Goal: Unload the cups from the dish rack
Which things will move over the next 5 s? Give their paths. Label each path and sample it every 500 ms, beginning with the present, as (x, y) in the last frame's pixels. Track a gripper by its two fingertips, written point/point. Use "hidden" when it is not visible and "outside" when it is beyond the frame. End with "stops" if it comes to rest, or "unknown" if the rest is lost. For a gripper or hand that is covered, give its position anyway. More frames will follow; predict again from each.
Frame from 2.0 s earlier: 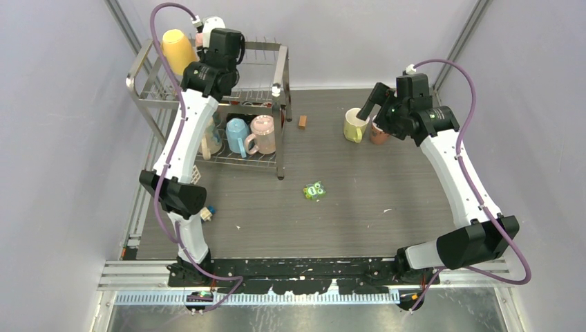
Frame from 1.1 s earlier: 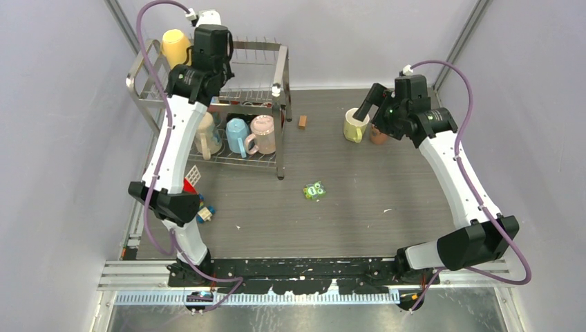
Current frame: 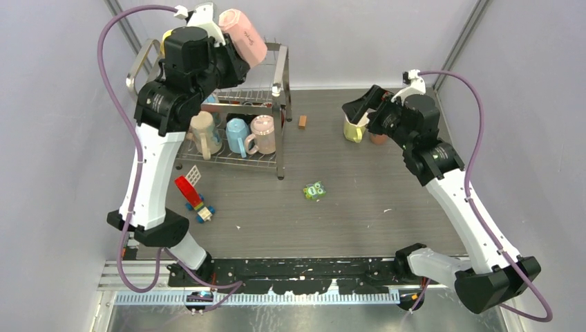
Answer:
pink mug with script lettering: (243, 38) (267, 43) (291, 48) (299, 49) (307, 52) (315, 54) (320, 54) (323, 58) (325, 65) (334, 72) (374, 85)
robot's left gripper: (243, 65)/(248, 64) (271, 76)/(275, 74) (291, 77)/(294, 75) (298, 77)/(301, 75) (308, 83)/(310, 81) (315, 82)/(317, 80) (320, 81)/(321, 78) (321, 84)/(326, 76) (312, 86)/(327, 71) (297, 91)/(316, 82) (285, 119)/(307, 117)
robot's right gripper: (345, 106)/(368, 113) (335, 86)/(357, 88) (324, 75)/(342, 70) (321, 71)/(334, 64) (318, 61)/(329, 55) (321, 56)/(326, 52) (324, 55)/(325, 54) (327, 61)/(328, 60) (329, 70)/(331, 70) (339, 77)/(341, 78) (394, 88)/(396, 91)

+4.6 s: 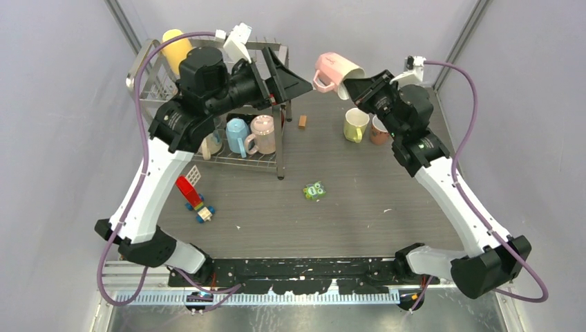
pink mug with script lettering: (338, 74) (388, 89) (424, 98) (425, 106) (418, 119) (413, 127) (411, 132) stops
robot's left gripper: (291, 93)/(312, 85) (286, 132)/(308, 132) (279, 144)/(301, 147) (279, 150)/(301, 153) (280, 152)/(302, 154) (281, 154)/(303, 156) (281, 155)/(303, 157) (282, 156)/(304, 158) (282, 155)/(305, 157) (275, 136)/(299, 139) (241, 85)/(276, 86)
robot's right gripper: (348, 80)/(350, 82) (409, 93)/(412, 96) (435, 115)/(436, 118) (426, 119)/(427, 122) (423, 129)/(423, 132) (418, 139)/(418, 141) (415, 139)/(416, 145) (413, 133)/(415, 145) (423, 105)/(428, 131) (396, 91)/(410, 118) (386, 92)/(404, 115)

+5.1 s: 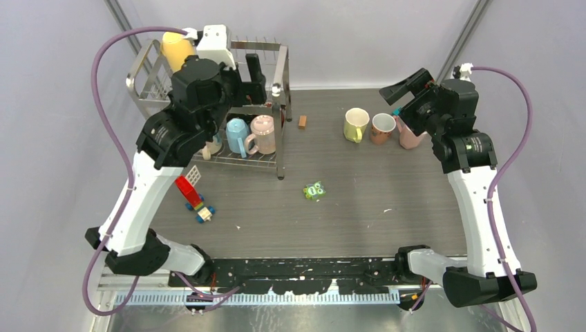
yellow mug: (179, 52) hidden hidden (179, 52) (180, 50) (181, 47) (183, 43) (203, 36) (265, 42) (309, 55) (333, 62)
robot's left gripper: (227, 77)/(264, 76) (173, 57)/(209, 49) (160, 49)/(192, 38) (161, 52)/(192, 42) (168, 53)/(191, 46) (170, 52)/(194, 45) (165, 42)/(191, 32) (188, 34)/(208, 20) (263, 44)/(277, 29) (314, 60)/(323, 41) (336, 71)/(341, 51)
robot's right gripper: (382, 90)/(400, 112) (374, 91)/(392, 110) (368, 93)/(386, 112) (363, 95)/(382, 113) (360, 95)/(379, 112) (358, 96)/(378, 112) (357, 97)/(376, 112) (355, 94)/(374, 109) (352, 93)/(369, 105) (353, 89)/(367, 97) (351, 83)/(358, 91)

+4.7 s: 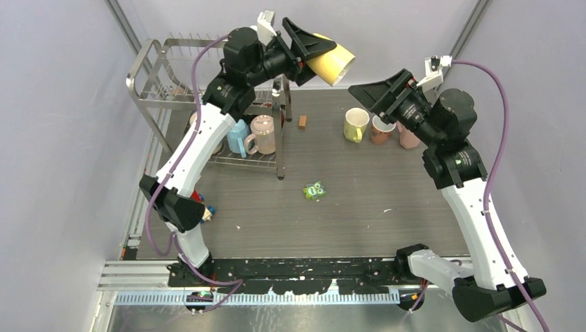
yellow mug: (331, 61) (336, 64) (341, 67) (343, 69) (340, 70) (344, 71) (349, 73) (343, 87) (328, 112) (325, 119) (328, 123)
robot's left gripper: (328, 65)/(335, 46) (337, 74)/(342, 53) (343, 73)/(345, 52) (345, 76)/(347, 54) (341, 79)/(344, 56) (337, 82)/(345, 60) (323, 81)/(336, 64) (299, 106)/(317, 104) (266, 124)/(286, 130) (259, 131)/(280, 137) (261, 132)/(283, 138)
robot's right gripper: (351, 87)/(362, 96) (352, 80)/(356, 88) (349, 75)/(352, 83) (347, 75)/(347, 76) (345, 76)/(346, 78) (350, 75)/(350, 77) (361, 78)/(362, 80) (352, 100)/(354, 101) (336, 116)/(338, 116) (335, 123)/(337, 123) (337, 123)/(339, 122)

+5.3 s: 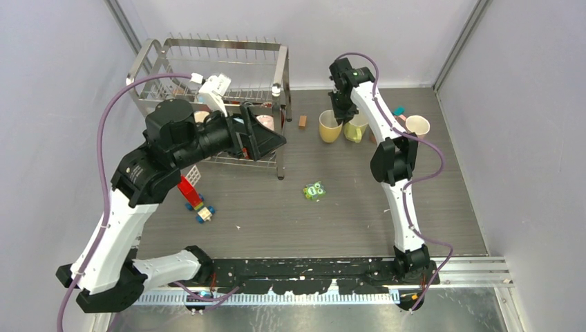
robot's left gripper: (263, 134)/(286, 139) (266, 134)/(289, 138) (267, 134)/(289, 138) (267, 134)/(290, 138) (265, 134)/(288, 138) (258, 135)/(281, 139) (236, 161)/(262, 161) (227, 177)/(255, 175) (231, 163)/(258, 158) (234, 151)/(255, 147) (239, 144)/(255, 142)
robot's right gripper: (340, 124)/(341, 124) (340, 125)/(342, 125) (338, 127)/(340, 127) (332, 128)/(340, 126) (328, 126)/(340, 122) (329, 114)/(344, 110) (324, 109)/(352, 108) (324, 116)/(352, 121) (326, 122)/(352, 128) (323, 126)/(349, 132) (321, 128)/(347, 133)

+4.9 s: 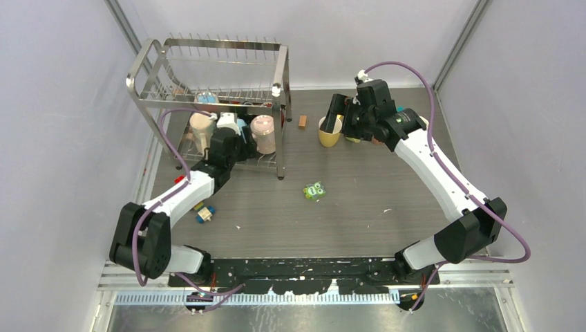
glossy pale pink mug: (262, 135) (262, 135) (263, 134) (264, 134) (264, 133) (264, 134) (263, 137) (263, 141) (260, 142) (257, 147) (253, 159)
robot's left gripper: (238, 146)/(255, 143) (241, 141)/(256, 139) (247, 140)/(258, 139) (255, 142)/(263, 142) (256, 145)/(263, 145) (258, 143)/(265, 143) (260, 143)/(264, 144) (255, 150)/(260, 151) (253, 150)/(258, 151) (249, 155)/(255, 155) (246, 167)/(251, 166)
robot's right gripper: (322, 128)/(348, 133) (321, 129)/(347, 134) (320, 129)/(346, 134) (318, 132)/(344, 137) (316, 133)/(343, 137) (318, 135)/(345, 139) (318, 135)/(344, 139) (317, 137)/(343, 140) (316, 136)/(342, 140) (315, 139)/(341, 142) (314, 147)/(339, 152)

